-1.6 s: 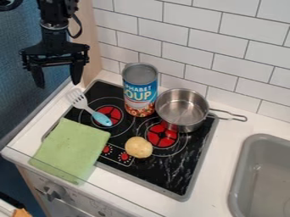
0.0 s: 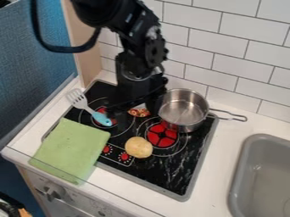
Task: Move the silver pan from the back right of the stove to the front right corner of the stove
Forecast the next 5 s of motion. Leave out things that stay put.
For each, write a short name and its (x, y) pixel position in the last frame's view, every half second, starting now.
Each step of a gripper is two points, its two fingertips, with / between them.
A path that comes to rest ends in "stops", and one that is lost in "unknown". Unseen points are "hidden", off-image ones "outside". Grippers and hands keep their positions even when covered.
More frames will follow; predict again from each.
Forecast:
silver pan: (183, 111) (183, 111) (183, 111) (187, 113) (195, 116) (201, 121) (207, 125) (207, 140) (201, 160) (195, 177) (185, 178)
black robot gripper: (122, 130)/(154, 115) (145, 124)/(174, 110) (157, 128)/(182, 117) (164, 131)/(182, 122) (172, 133)/(179, 126) (174, 133)/(181, 127) (175, 133)/(184, 128) (172, 146)/(181, 142) (166, 167)/(175, 166) (157, 184)/(168, 184) (142, 182)/(160, 183)

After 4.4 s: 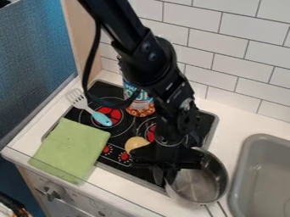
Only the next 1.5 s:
silver pan: (197, 177) (187, 178) stops
black robot gripper: (160, 185)/(170, 184) (145, 183)/(161, 183) (135, 173)/(172, 173) (146, 147)/(187, 153)

